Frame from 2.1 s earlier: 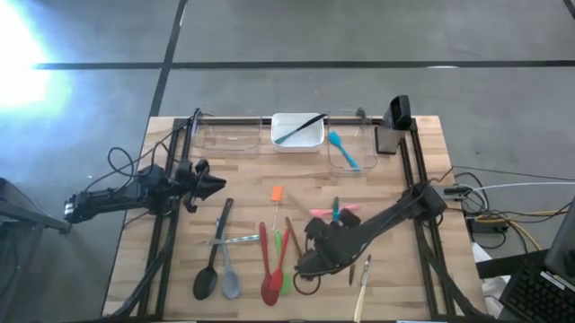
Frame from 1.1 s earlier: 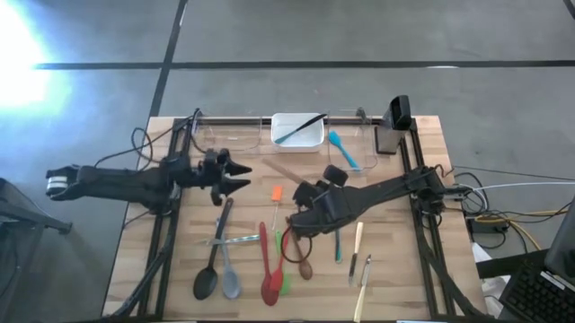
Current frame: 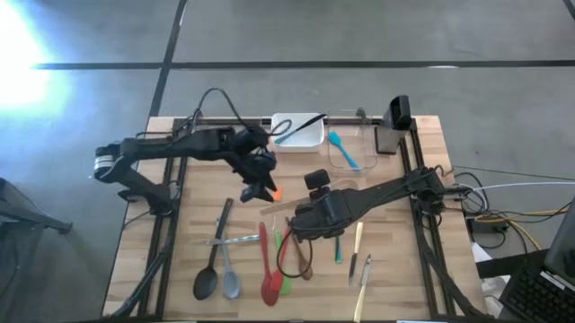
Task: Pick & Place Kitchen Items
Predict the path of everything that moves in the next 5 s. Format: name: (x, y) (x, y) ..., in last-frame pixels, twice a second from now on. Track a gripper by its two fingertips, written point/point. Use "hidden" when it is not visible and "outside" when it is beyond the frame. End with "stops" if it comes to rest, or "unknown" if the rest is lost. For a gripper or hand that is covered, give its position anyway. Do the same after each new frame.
light wooden slotted spoon: (310, 197) (308, 191) (308, 191) (309, 189) (301, 174) (283, 148) (258, 113) (242, 114) (238, 118) (237, 120) (238, 122)
robot's left gripper: (276, 191)/(274, 201) (288, 195)/(286, 203) (296, 199)/(295, 206) (296, 201)/(296, 201) (294, 192)/(294, 192) (270, 154)/(270, 155) (247, 118)/(247, 119) (233, 123)/(233, 124) (226, 124)/(226, 125) (227, 127)/(228, 128) (229, 133)/(230, 133)
robot's right gripper: (319, 198)/(318, 194) (317, 192)/(316, 188) (317, 191)/(316, 188) (316, 191)/(315, 185) (315, 206)/(315, 190) (334, 211)/(338, 196) (350, 203)/(356, 190) (355, 196)/(362, 184) stops

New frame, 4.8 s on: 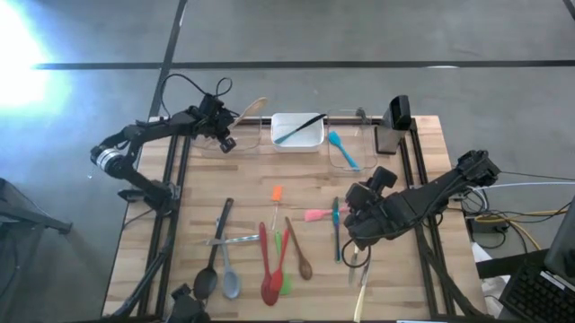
robot's left gripper: (229, 131)/(229, 131) (229, 133)/(230, 134) (224, 131)/(228, 136) (218, 122)/(223, 127) (226, 135)/(228, 140) (222, 166)/(222, 171) (227, 206)/(227, 213) (230, 235)/(231, 242) stops

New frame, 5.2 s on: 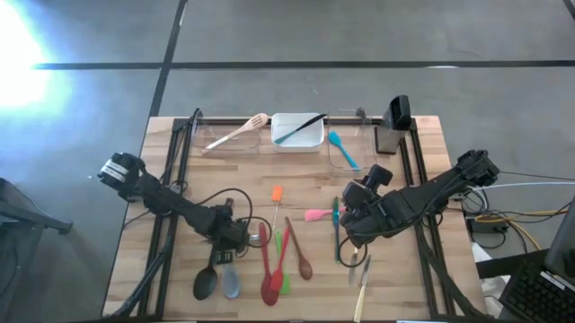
knife with blue patterned handle: (234, 240) (237, 233) (249, 215) (267, 186) (280, 168) (306, 154) (310, 159) (314, 163) (317, 161) (325, 150) hidden
robot's left gripper: (230, 238)/(231, 245) (231, 240)/(231, 241) (252, 212)/(252, 213) (274, 182)/(274, 183) (290, 165)/(290, 166) (314, 153)/(314, 154) (318, 158)/(319, 159) (321, 163)/(321, 164) (321, 162)/(321, 164) (320, 163)/(322, 171) (298, 178)/(299, 189)
robot's right gripper: (347, 193)/(354, 181) (347, 193)/(354, 181) (346, 192)/(354, 180) (340, 184)/(349, 175) (319, 186)/(329, 176) (312, 181)/(322, 171) (308, 165)/(318, 155) (308, 152)/(317, 144) (310, 150)/(311, 149) (317, 141)/(318, 140) (334, 129)/(334, 128)

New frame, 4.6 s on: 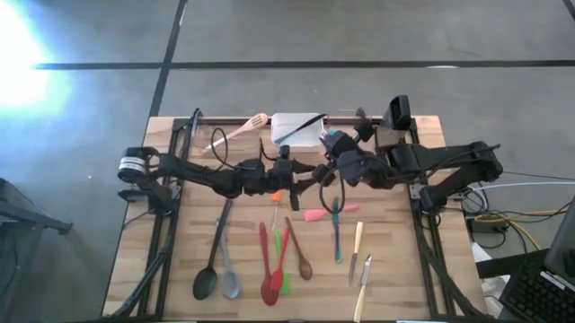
knife with blue patterned handle: (326, 148) hidden hidden hidden (316, 119) (313, 121) (309, 123) (307, 124) (305, 126) stops
robot's left gripper: (319, 165)/(321, 174) (290, 179)/(290, 190) (272, 182)/(272, 192) (272, 186)/(271, 196) stops
robot's right gripper: (321, 139)/(323, 138) (332, 127)/(333, 126) (312, 125)/(312, 124) (308, 127)/(307, 126) (303, 125)/(303, 124) (299, 132)/(299, 131) (302, 133)/(301, 132) (302, 132)/(301, 131) (300, 131)/(299, 129) (298, 130)/(296, 128) (298, 127)/(295, 122)

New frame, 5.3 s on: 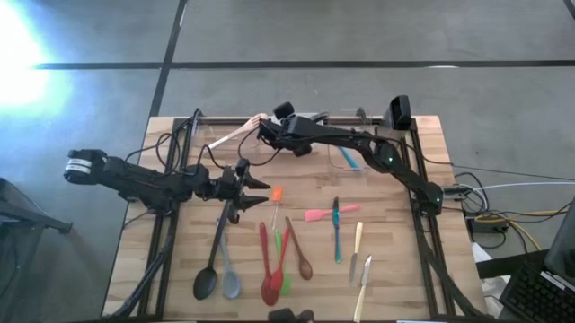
robot's left gripper: (271, 187)/(269, 198) (271, 187)/(269, 198) (271, 188)/(269, 199) (269, 190)/(267, 201) (266, 191)/(265, 200) (263, 202)/(261, 211) (269, 239)/(266, 251) (280, 250)/(284, 259) (276, 253)/(281, 262) (279, 260)/(284, 268) (278, 267)/(283, 275)
robot's right gripper: (295, 126)/(293, 121) (311, 141)/(311, 138) (332, 164)/(333, 161) (346, 202)/(347, 198) (309, 241)/(308, 238) (322, 237)/(322, 235) (344, 223)/(344, 220) (365, 209)/(366, 207) (370, 207)/(371, 204) stops

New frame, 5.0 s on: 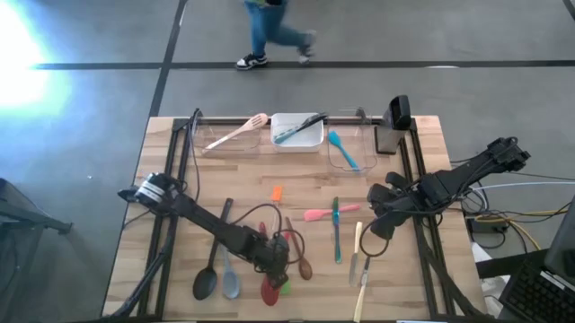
red silicone spatula: (280, 261) (284, 259) (287, 258) (286, 247) (284, 233) (282, 220) (282, 220) (282, 220) (282, 220) (293, 213) (324, 183)
dark brown wooden spoon: (299, 250) (317, 259) (335, 268) stops
robot's left gripper: (278, 267)/(283, 275) (280, 269)/(283, 275) (281, 265)/(281, 266) (281, 250)/(281, 251) (276, 230)/(276, 231) (279, 220)/(279, 221) (278, 219)/(278, 220) (277, 220)/(277, 221) (277, 220)/(277, 221) (276, 212)/(275, 224) (271, 199)/(273, 211)
robot's right gripper: (371, 208)/(372, 206) (371, 208)/(372, 206) (371, 208)/(372, 206) (368, 209)/(369, 207) (345, 216)/(345, 214) (323, 222)/(324, 213) (306, 227)/(306, 215) (305, 221)/(305, 211) (306, 219)/(306, 217) (313, 216)/(313, 214) (341, 188)/(342, 187)

